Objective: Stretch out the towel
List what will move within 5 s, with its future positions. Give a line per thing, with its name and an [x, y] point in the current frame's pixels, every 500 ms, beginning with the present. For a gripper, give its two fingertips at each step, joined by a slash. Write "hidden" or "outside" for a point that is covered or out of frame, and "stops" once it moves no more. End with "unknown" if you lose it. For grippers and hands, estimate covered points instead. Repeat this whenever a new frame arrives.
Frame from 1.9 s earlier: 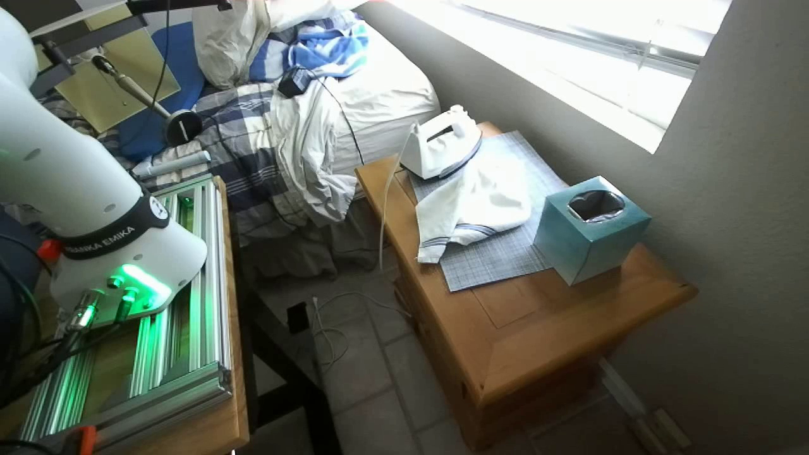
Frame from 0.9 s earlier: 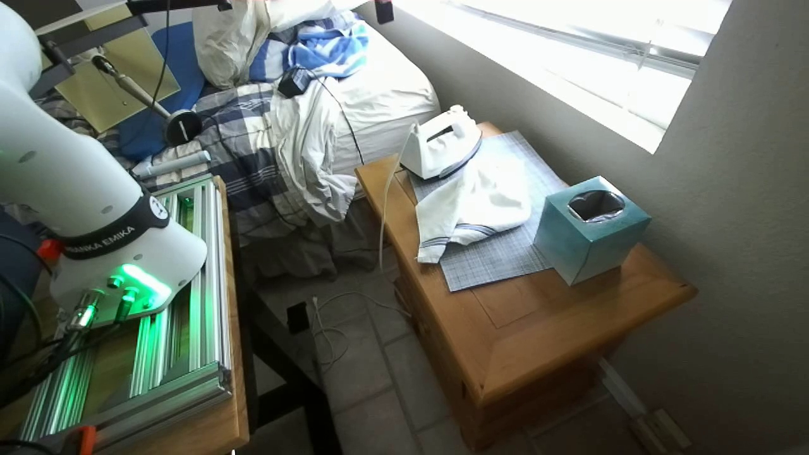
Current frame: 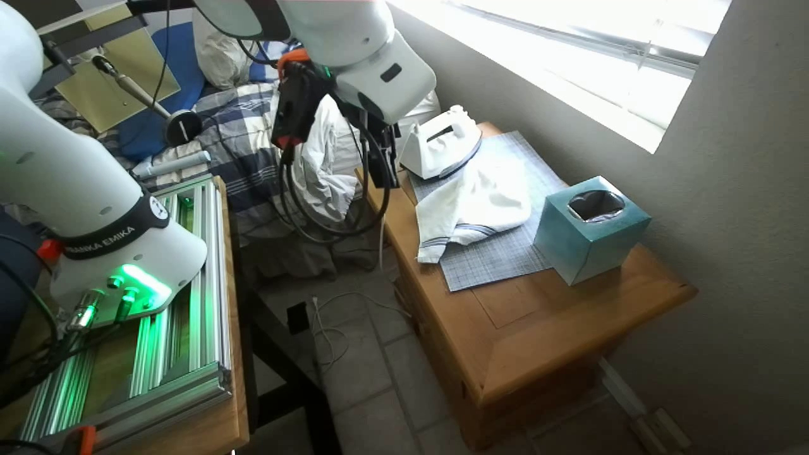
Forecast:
gripper: [394, 185]/[395, 140] [395, 183]/[396, 138] [400, 186]/[404, 140] [437, 220]/[443, 174] [454, 251]/[464, 209] [457, 253]/[467, 211] [451, 246]/[462, 206] [454, 246]/[467, 211] [465, 238]/[472, 223] [473, 227]/[474, 226] [508, 206]/[508, 205]

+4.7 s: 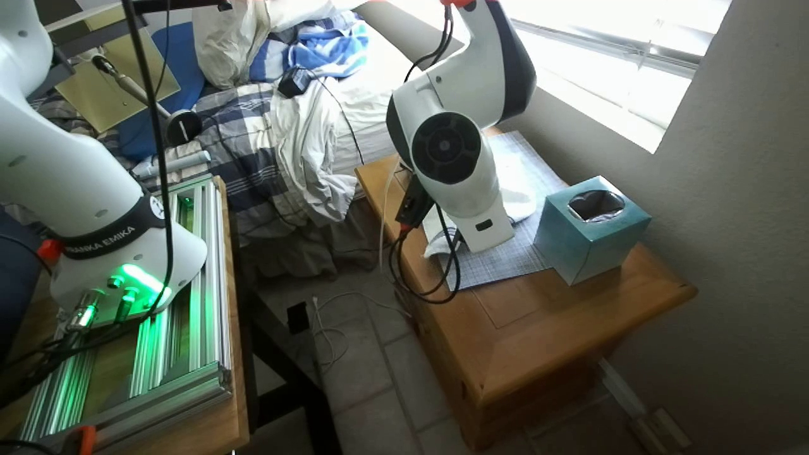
teal tissue box: [589, 229] [589, 229] [589, 229] [589, 229] [589, 229] [589, 229] [589, 229] [601, 230] [618, 232] [631, 234] [631, 234]
gripper: [479, 221]/[480, 220] [518, 204]/[519, 203] [505, 224]/[505, 223] [490, 244]/[491, 228] [514, 223]/[515, 183] [528, 216]/[527, 173] [530, 238]/[536, 197] [553, 238]/[562, 198] [585, 237]/[592, 195] [588, 244]/[594, 204] [539, 262]/[547, 225]

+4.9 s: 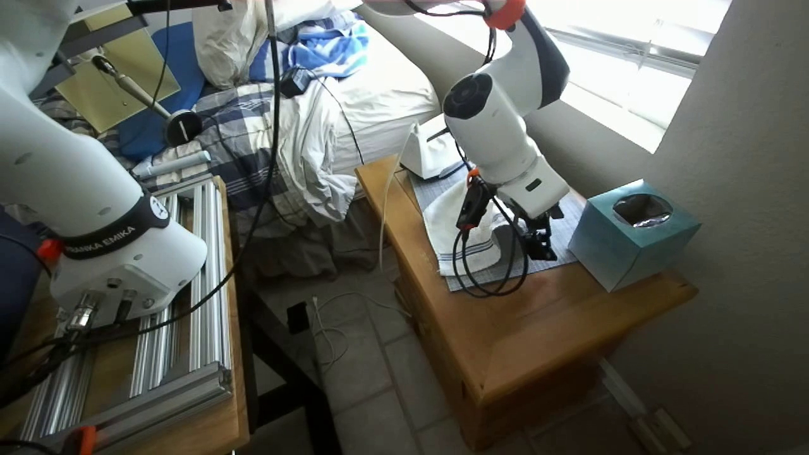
white striped towel: [485, 212] [483, 212] [483, 212] [483, 212] [483, 213] [485, 215] [489, 219] [492, 220] [495, 217] stops
gripper: [550, 257]/[556, 219] [505, 274]/[520, 237] [502, 274]/[521, 236] [500, 274]/[519, 237] [502, 269]/[524, 233] [509, 255]/[533, 223] [517, 259]/[530, 245] [538, 242]/[540, 240] [560, 223]/[561, 222] [580, 228]/[581, 226] [587, 232]/[594, 217]

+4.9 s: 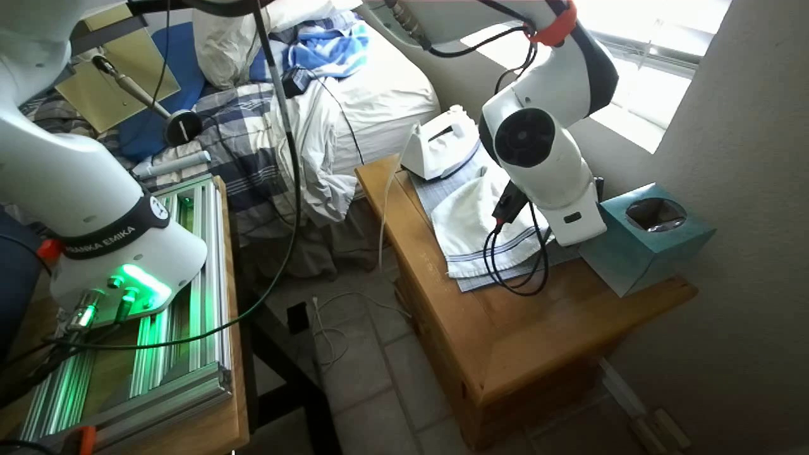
gripper: [584, 233]/[589, 223] [589, 236]/[600, 204] [579, 235]/[589, 192] [531, 230]/[541, 188] [473, 205]/[481, 167] [464, 202]/[473, 165] [448, 199]/[453, 165] [445, 214]/[450, 184] [454, 202]/[456, 172] [485, 132]/[470, 106] [446, 126]/[422, 107]

